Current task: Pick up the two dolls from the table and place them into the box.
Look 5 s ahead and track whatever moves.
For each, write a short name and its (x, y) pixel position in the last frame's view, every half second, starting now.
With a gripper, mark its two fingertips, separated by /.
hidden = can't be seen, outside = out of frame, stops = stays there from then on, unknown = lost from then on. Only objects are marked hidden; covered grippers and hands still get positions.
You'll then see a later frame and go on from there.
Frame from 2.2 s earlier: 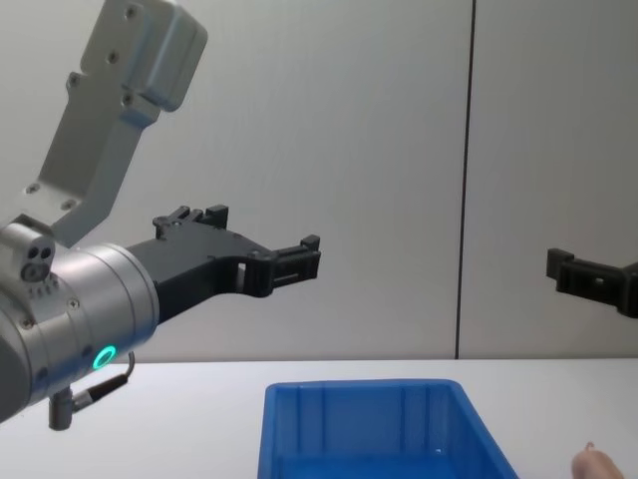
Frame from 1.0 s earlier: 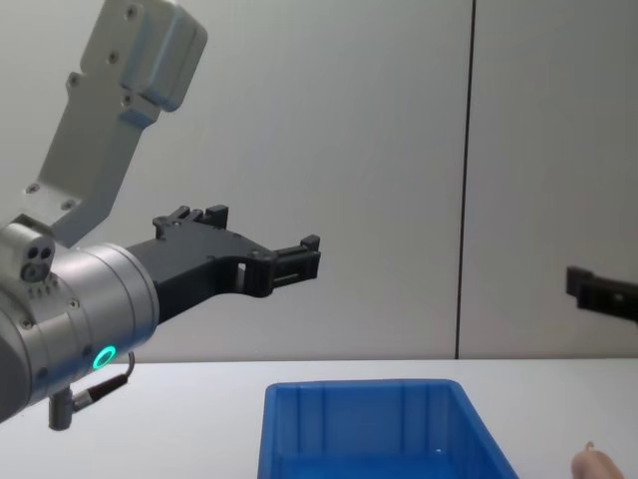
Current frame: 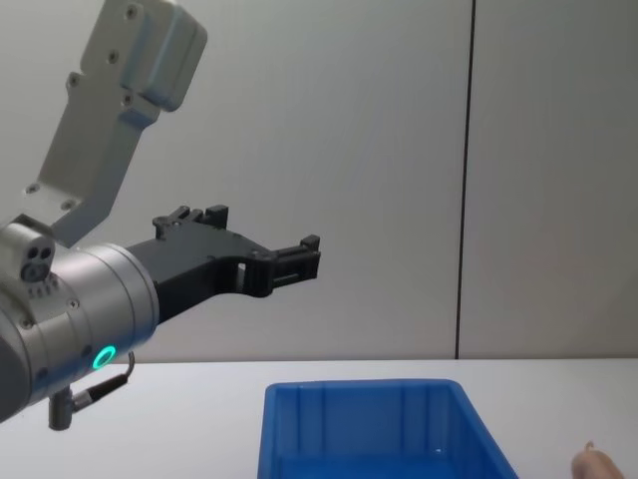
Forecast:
brown toy lion: hidden hidden hidden hidden (630, 354) (551, 304) (432, 406) hidden hidden hidden hidden
right gripper: outside outside outside outside (624, 377)/(636, 356) (533, 326)/(566, 307) (421, 345)/(467, 320) (390, 370)/(455, 337) (454, 389)/(528, 354) (535, 423)/(609, 390) outside

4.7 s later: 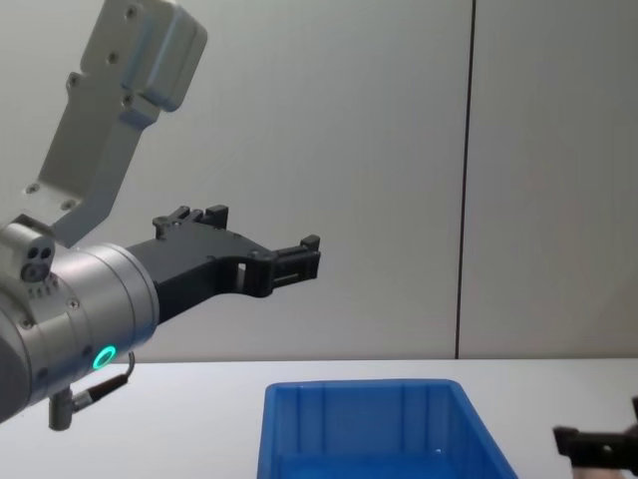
pink toy pig: (598, 468) (598, 468) (587, 444) (577, 420) (560, 380) (482, 338) (391, 433) (355, 457) (340, 467) stops
left gripper: (219, 217)/(312, 249) (219, 217)/(312, 249) (219, 217)/(312, 249) (219, 217)/(312, 249) (219, 217)/(312, 249) (219, 217)/(312, 249) (219, 217)/(312, 249) (219, 217)/(312, 249) (209, 225)/(302, 258) (192, 239)/(286, 273) (156, 296)/(251, 330)
right gripper: (563, 440)/(636, 408) outside outside outside (562, 402)/(596, 385) (485, 338)/(521, 318) (403, 341)/(455, 312) (431, 351)/(496, 315) (468, 363)/(537, 323) (509, 376)/(577, 335) (521, 379)/(589, 338)

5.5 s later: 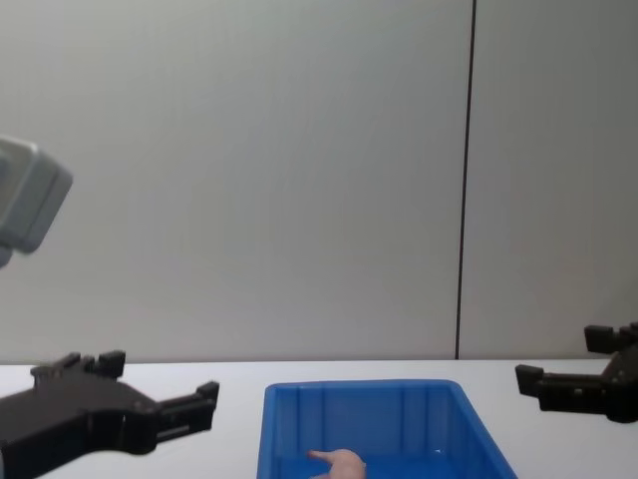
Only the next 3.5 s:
blue toy figure: hidden hidden hidden hidden hidden (240, 336) (288, 373) (311, 433)
left gripper: (115, 363)/(210, 396) (123, 417)/(213, 448) (124, 462)/(210, 475) outside outside (232, 315)/(252, 325) (278, 272)/(311, 285) (307, 225)/(371, 247)

